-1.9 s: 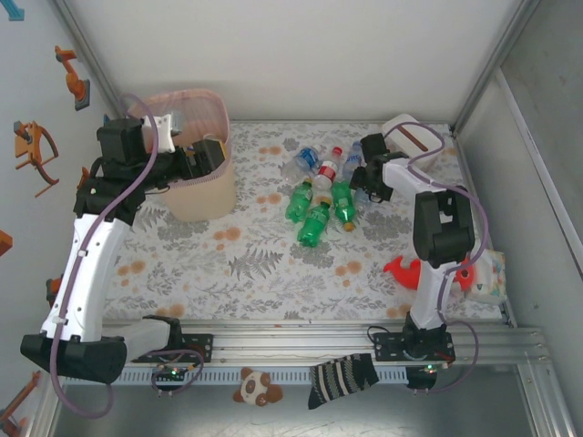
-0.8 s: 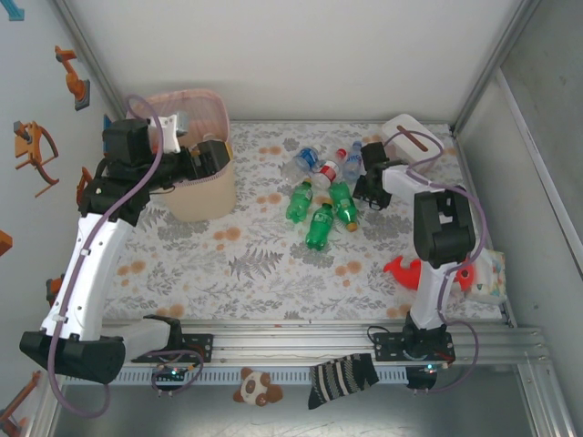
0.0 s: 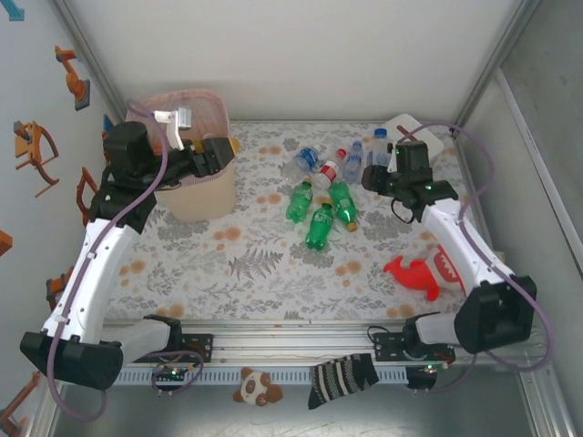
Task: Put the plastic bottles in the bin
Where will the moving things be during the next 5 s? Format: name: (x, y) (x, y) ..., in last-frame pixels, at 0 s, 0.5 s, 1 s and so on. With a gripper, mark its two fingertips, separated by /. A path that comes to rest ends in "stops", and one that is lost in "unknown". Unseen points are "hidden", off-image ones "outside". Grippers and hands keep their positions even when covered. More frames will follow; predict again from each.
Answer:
clear bottle with dark blue cap: (377, 159) (348, 146) (321, 154) (306, 162) (295, 159) (264, 134) (234, 108) (213, 108) (200, 124) (194, 131) (193, 133)
robot's left gripper: (220, 143)/(237, 145) (247, 138)/(259, 151) (281, 139)/(287, 166) (314, 156)/(310, 191) (313, 166)/(309, 192) (310, 169)/(306, 191) (264, 121)/(272, 135) (203, 109)/(215, 103) (185, 118)/(191, 103) (196, 136)/(196, 121) (201, 147)/(196, 123)
robot's right gripper: (367, 176)/(384, 179) (341, 168)/(354, 163) (317, 182)/(324, 168) (306, 192)/(309, 174) (302, 199)/(302, 178) (299, 208)/(301, 176) (321, 211)/(331, 176) (324, 206)/(337, 173) (328, 207)/(342, 175) (330, 209)/(345, 178) (334, 212)/(350, 180)

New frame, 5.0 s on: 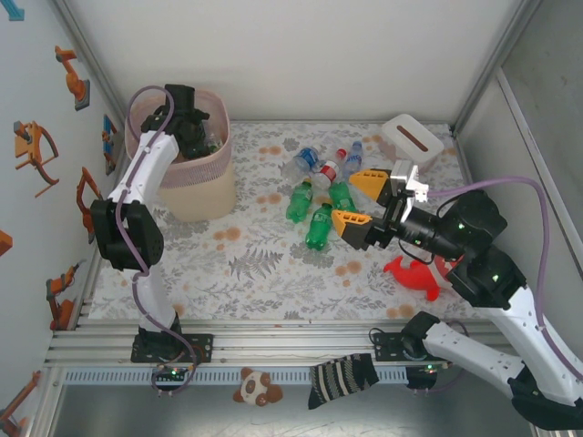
green bottle with yellow cap: (320, 226) (320, 226) (320, 226) (320, 226) (320, 226) (320, 226) (320, 226) (320, 225) (321, 222) (327, 191) (323, 182)
robot's left gripper: (201, 147)/(196, 123) (199, 144)/(192, 113) (190, 134)/(182, 101) (181, 125)/(182, 93) (174, 116)/(192, 100) (182, 147)/(204, 142) (182, 153)/(204, 148) (183, 155)/(205, 150) (184, 156)/(206, 150) (201, 153)/(222, 150) (250, 146)/(262, 160)
robot's right gripper: (334, 212)/(350, 180) (334, 211)/(350, 180) (332, 201)/(352, 175) (326, 188)/(354, 176) (341, 192)/(366, 191) (322, 212)/(346, 215) (308, 229)/(332, 236) (309, 235)/(330, 241) (312, 232)/(330, 239) (315, 207)/(335, 209) (314, 190)/(330, 180)

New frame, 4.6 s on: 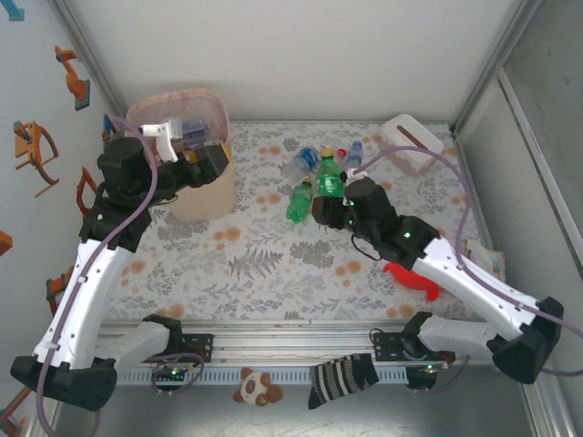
green bottle with yellow cap: (329, 183) (321, 182) (313, 181) (307, 180) (306, 180) (292, 173) (220, 122) (174, 120) (163, 137) (164, 151) (165, 158)
robot's left gripper: (209, 151)/(229, 150) (260, 148)/(271, 167) (298, 163)/(298, 198) (319, 176)/(315, 207) (318, 181)/(315, 205) (303, 167)/(304, 189) (220, 117)/(238, 126) (160, 114)/(181, 114) (152, 128)/(172, 128) (156, 148)/(175, 147) (163, 169)/(185, 167)
robot's right gripper: (317, 202)/(337, 202) (310, 191)/(325, 179) (300, 203)/(307, 185) (298, 214)/(302, 193) (298, 214)/(301, 193) (305, 220)/(313, 192) (316, 202)/(336, 183) (315, 203)/(336, 185) stops

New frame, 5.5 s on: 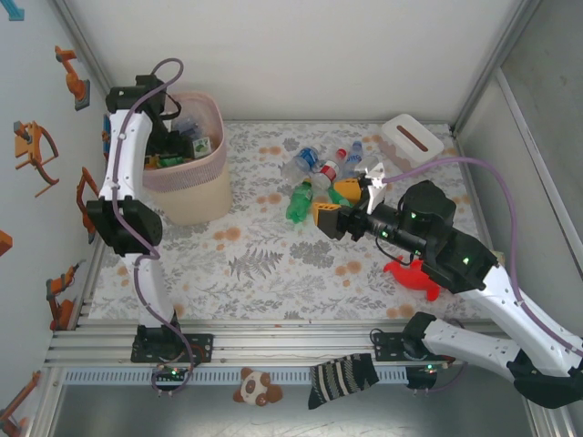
green bottle with yellow cap: (343, 204) (343, 204) (343, 204) (343, 204) (343, 204) (343, 204) (343, 204) (345, 203) (339, 189) (326, 180) (312, 176)
robot's left gripper: (158, 163)/(187, 160) (150, 149)/(181, 145) (163, 136)/(193, 130) (195, 160)/(219, 157) (203, 166)/(226, 165) (214, 162)/(237, 163) (219, 163)/(242, 163) (224, 162)/(246, 163) (238, 148)/(258, 156) (259, 142)/(271, 166) (289, 155)/(293, 188)
robot's right gripper: (314, 205)/(335, 187) (320, 197)/(343, 182) (327, 191)/(353, 183) (328, 196)/(351, 193) (337, 211)/(358, 207) (335, 215)/(358, 210) (335, 215)/(355, 210) (338, 213)/(355, 209) (331, 196)/(348, 192) (315, 191)/(326, 179) (302, 201)/(308, 181)

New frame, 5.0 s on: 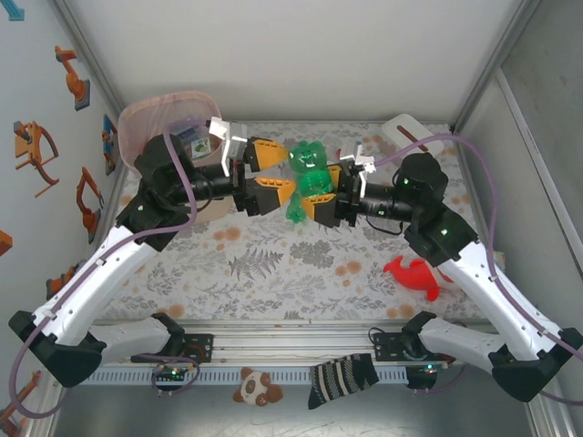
green bottle with yellow cap: (312, 176) (307, 176) (306, 176) (298, 170) (257, 139) (197, 112) (195, 128) (194, 139) (196, 144) (199, 149) (200, 151)
robot's left gripper: (288, 155)/(293, 188) (316, 166)/(318, 196) (319, 171)/(319, 193) (316, 169)/(317, 191) (264, 127)/(275, 142) (185, 98)/(203, 100) (181, 116)/(196, 111) (196, 150)/(210, 144) (203, 154)/(219, 151) (195, 155)/(219, 152) (181, 143)/(209, 140)
robot's right gripper: (303, 200)/(309, 181) (299, 206)/(304, 184) (298, 205)/(304, 182) (299, 214)/(308, 180) (314, 214)/(328, 180) (314, 211)/(330, 180) (314, 211)/(331, 180) (312, 210)/(329, 180) (310, 210)/(327, 181) (310, 210)/(327, 180) (312, 200)/(332, 174)

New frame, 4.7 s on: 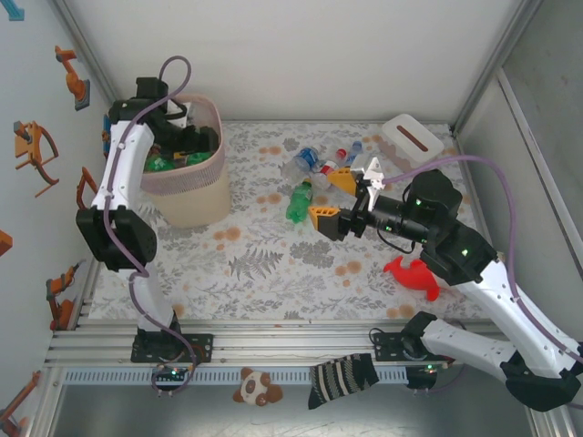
clear bottle with light blue cap: (353, 162) hidden hidden (353, 162) (353, 162) (353, 162) (354, 162) (358, 159) (362, 144) (353, 130) (330, 136)
robot's left gripper: (189, 152)/(216, 149) (178, 139)/(206, 136) (171, 135)/(198, 134) (178, 154)/(203, 152) (184, 155)/(208, 152) (184, 155)/(208, 152) (185, 157)/(209, 154) (186, 156)/(210, 153) (196, 148)/(217, 147) (218, 127)/(234, 138) (266, 126)/(273, 156)
robot's right gripper: (310, 208)/(328, 180) (314, 187)/(337, 166) (329, 161)/(352, 157) (345, 155)/(366, 159) (345, 155)/(366, 160) (344, 163)/(364, 168) (346, 171)/(363, 175) (348, 173)/(362, 177) (356, 161)/(371, 165) (336, 143)/(349, 140) (311, 167)/(317, 151)

